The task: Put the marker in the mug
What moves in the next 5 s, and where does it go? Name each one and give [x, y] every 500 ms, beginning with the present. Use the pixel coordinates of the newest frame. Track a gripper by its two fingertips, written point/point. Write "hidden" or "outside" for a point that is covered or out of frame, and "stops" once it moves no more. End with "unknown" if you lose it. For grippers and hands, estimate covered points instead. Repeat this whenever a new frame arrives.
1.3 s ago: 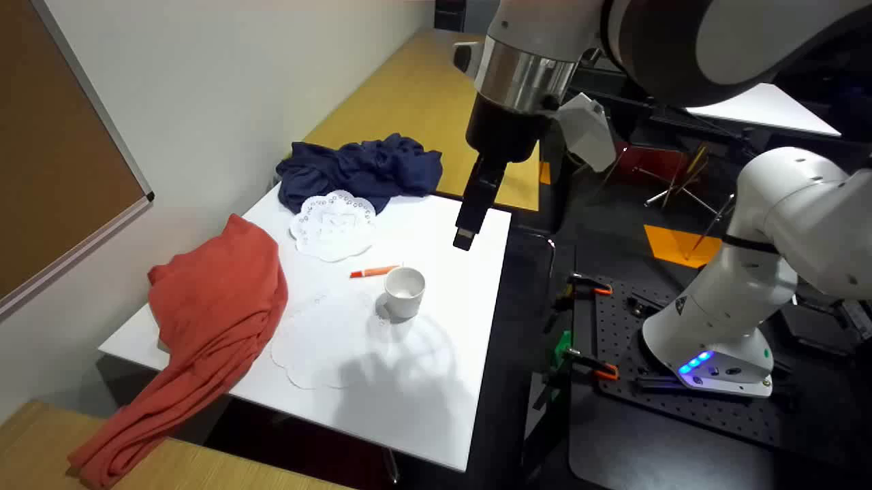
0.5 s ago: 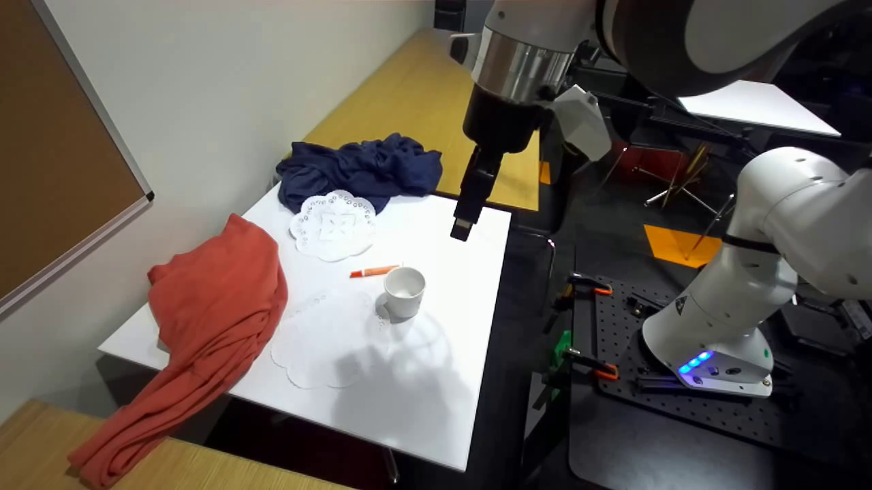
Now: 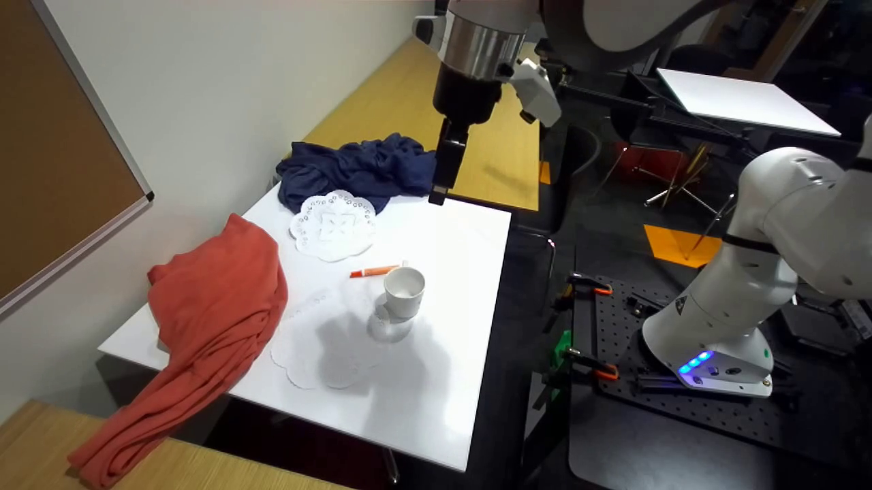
gripper: [439, 169]/[434, 201] [411, 180]/[408, 211] [402, 196]/[397, 227] [401, 197]/[397, 226] [392, 201]/[388, 231] [382, 217]/[377, 245] [377, 236]/[373, 264] [377, 241]/[373, 269] [374, 240]/[371, 268] [373, 248]/[371, 275] [372, 254]/[370, 281]

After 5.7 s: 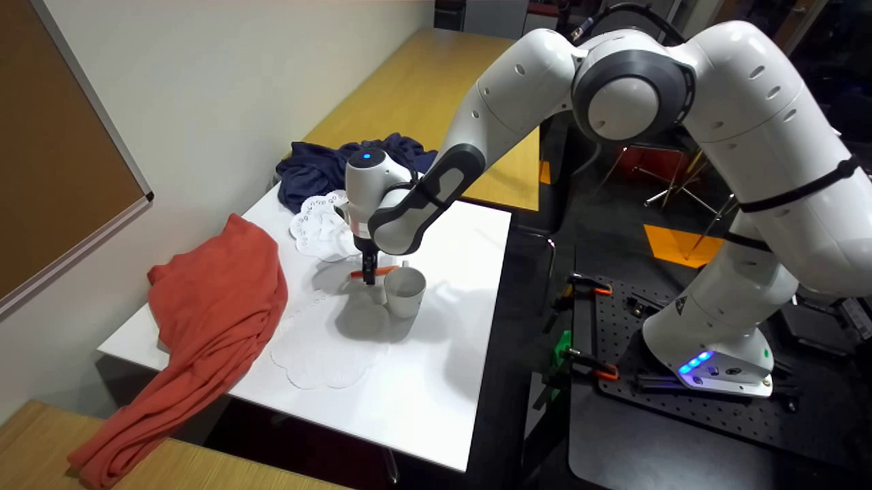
orange marker: [375, 271] [374, 272] [369, 256] [376, 236] [402, 223] [422, 220] [416, 225] [404, 230] [405, 236] [420, 244] [424, 252]
gripper: [371, 266]/[370, 283] [370, 271]/[369, 276] [361, 255]/[360, 260] [367, 233]/[366, 238] [394, 219]/[394, 224] [415, 216]/[414, 221] [405, 224]/[406, 229] [395, 227]/[397, 232] [393, 235]/[398, 239] [413, 245]/[420, 247] [415, 252]/[423, 254]

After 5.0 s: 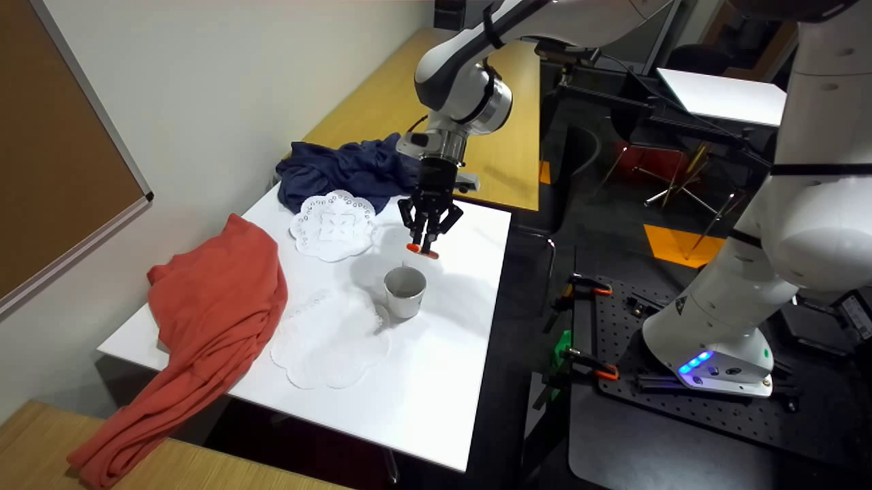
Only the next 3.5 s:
orange marker: [424, 252] [426, 254] [422, 258] [411, 265] [403, 272] [402, 277] [402, 290] [402, 293]
gripper: [415, 252]/[423, 254] [419, 254]/[428, 255] [418, 256]/[427, 257] [404, 265]/[413, 266] [395, 272]/[403, 273] [394, 276]/[402, 277] [386, 272]/[413, 275] [378, 257]/[417, 262]

